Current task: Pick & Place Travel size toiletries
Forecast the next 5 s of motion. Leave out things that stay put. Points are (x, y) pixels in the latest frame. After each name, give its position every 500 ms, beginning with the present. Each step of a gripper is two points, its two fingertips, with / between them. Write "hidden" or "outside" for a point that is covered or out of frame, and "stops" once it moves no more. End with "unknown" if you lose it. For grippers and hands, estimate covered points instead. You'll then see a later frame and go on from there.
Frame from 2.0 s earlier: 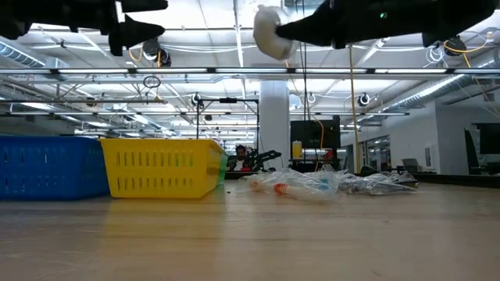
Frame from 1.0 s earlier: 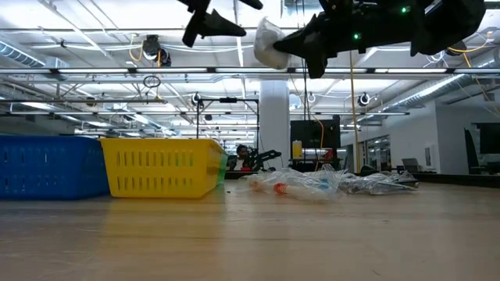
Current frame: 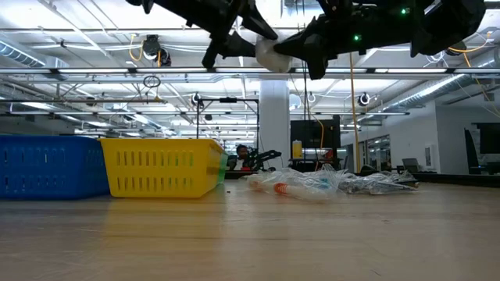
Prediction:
white toiletry in plastic bag: (273, 51) (250, 33) (203, 39) (148, 80) (136, 120) (127, 146) stops
robot's left gripper: (268, 52)/(277, 39) (264, 30)/(264, 29) (205, 29)/(206, 29) (140, 93)/(141, 94) (122, 144)/(123, 144) (120, 156)/(121, 158) (128, 143)/(133, 147) (154, 94)/(152, 90) (136, 10)/outside (126, 39)/(110, 21) (127, 41)/(111, 23)
robot's right gripper: (278, 46)/(278, 46) (275, 43)/(277, 42) (274, 45)/(284, 46) (281, 25)/(287, 34) (281, 27)/(287, 36) (281, 29)/(287, 38) (281, 32)/(287, 40) (282, 41)/(287, 48) (323, 91)/(331, 96) (396, 146)/(387, 146) (386, 169)/(389, 164)

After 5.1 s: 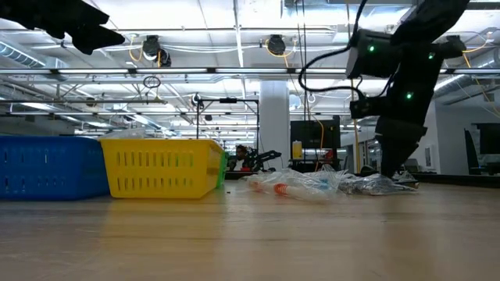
round tin in plastic wrap: (396, 179) (399, 180) (384, 173) (317, 112) (280, 56) (280, 17) (280, 17) (280, 17) (280, 19) (259, 26) (218, 70)
robot's left gripper: (127, 41)/(111, 24) (127, 41)/(111, 23) (129, 34)/(114, 13) (140, 43)/(135, 29) (187, 54)/(185, 53) (226, 32)/(221, 29) (261, 11)/(253, 3) (267, 6)/(261, 0) (265, 9)/(265, 9) (247, 8)/(247, 8) (210, 60)/(210, 60)
robot's right gripper: (387, 174)/(391, 168) (389, 175)/(391, 173) (380, 163)/(380, 163) (322, 91)/(322, 91) (298, 33)/(298, 34) (301, 5)/(301, 5) (301, 5)/(301, 5) (301, 5)/(301, 5) (301, 5)/(301, 6) (314, 12)/(296, 34) (291, 48)/(283, 65)

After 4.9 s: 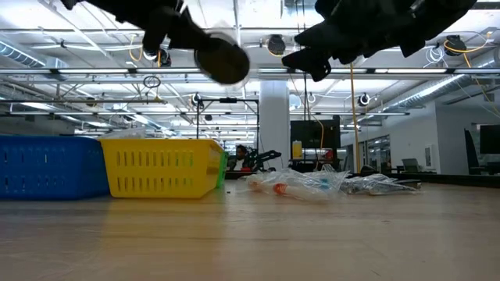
round tin in plastic wrap: (222, 60) (201, 109) (191, 141) (198, 148) (185, 148) hidden hidden hidden hidden hidden hidden
robot's left gripper: (218, 47)/(218, 47) (194, 108)/(195, 109) (194, 123)/(194, 128) (198, 103)/(201, 118) (187, 60)/(197, 68) (193, 66)/(196, 64) (179, 54)/(180, 48) (168, 78)/(170, 72) stops
robot's right gripper: (296, 40)/(284, 60) (290, 55)/(284, 70) (292, 60)/(286, 75) (292, 61)/(286, 75) (294, 79)/(291, 89) (302, 113)/(308, 113) (303, 170)/(312, 168) (311, 175)/(316, 174) (308, 171)/(308, 171) (301, 142)/(303, 141) (302, 179)/(312, 175)

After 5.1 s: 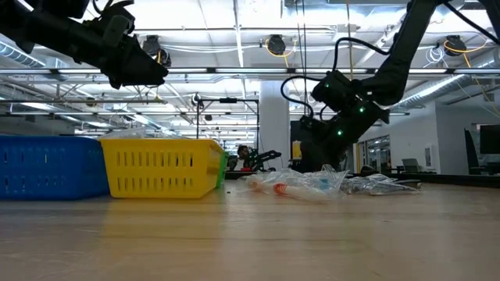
round tin in plastic wrap: hidden hidden (302, 151) (278, 105) (273, 87) (272, 84) (263, 85) (254, 86) (228, 90) (190, 128) (189, 145)
robot's left gripper: (167, 81)/(170, 74) (167, 81)/(170, 74) (167, 80)/(170, 73) (188, 84)/(193, 70) (237, 75)/(240, 53) (259, 91)/(265, 71) (262, 86)/(264, 78) (260, 79)/(260, 78) (220, 86)/(220, 86) (184, 122)/(184, 123) (186, 143)/(185, 147)
robot's right gripper: (305, 183)/(315, 179) (307, 182)/(309, 182) (294, 153)/(294, 153) (274, 95)/(274, 95) (272, 79)/(272, 79) (271, 76)/(271, 76) (271, 77)/(271, 77) (273, 65)/(273, 66) (307, 47)/(308, 57) (325, 51)/(326, 62) (325, 55)/(326, 65)

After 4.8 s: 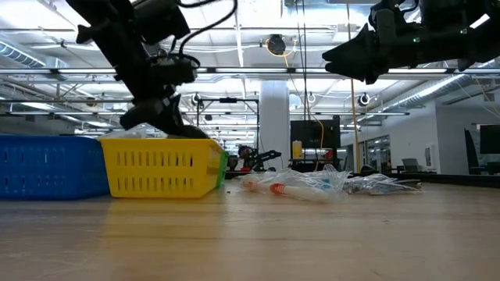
round tin in plastic wrap: hidden hidden hidden hidden hidden hidden hidden (273, 150) (265, 115) (258, 80) (255, 68)
robot's left gripper: (185, 139)/(185, 139) (190, 140)/(188, 145) (190, 126)/(190, 140) (189, 59)/(191, 54) (161, 36)/(159, 25) (155, 51)/(153, 42) (155, 54)/(153, 46) (155, 57)/(152, 49) (155, 57)/(152, 49) (173, 64)/(175, 41) (211, 57)/(214, 27)
robot's right gripper: (325, 54)/(326, 64) (325, 56)/(326, 66) (325, 57)/(327, 67) (315, 85)/(320, 93) (285, 139)/(291, 140) (285, 178)/(293, 177) (288, 180)/(291, 179) (285, 168)/(285, 168) (274, 102)/(274, 102) (267, 76)/(267, 76) (265, 64)/(265, 64)

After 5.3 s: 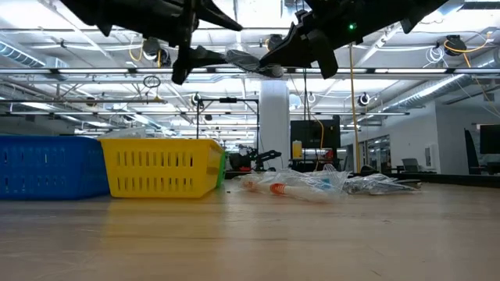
white toiletry in plastic bag: (125, 146) (125, 146) (125, 146) (125, 146) (125, 146) (123, 146) (115, 145) stops
round tin in plastic wrap: (254, 64) (255, 63) (255, 61) (228, 75) (184, 115) (184, 142) hidden (193, 145) hidden hidden hidden
robot's left gripper: (235, 60)/(243, 31) (240, 70)/(248, 42) (244, 56)/(244, 54) (219, 67)/(220, 67) (180, 107)/(181, 107) (180, 142)/(180, 143) (184, 147)/(183, 150) (190, 131)/(191, 133) (182, 120)/(181, 129) (172, 50)/(164, 42) (136, 37)/(125, 21)
robot's right gripper: (265, 61)/(265, 61) (265, 60)/(265, 60) (265, 60)/(265, 60) (275, 53)/(277, 54) (295, 55)/(299, 58) (299, 52)/(304, 56) (300, 55)/(305, 58) (301, 57)/(305, 59) (301, 58)/(305, 60) (302, 61)/(306, 63) (338, 97)/(335, 99)

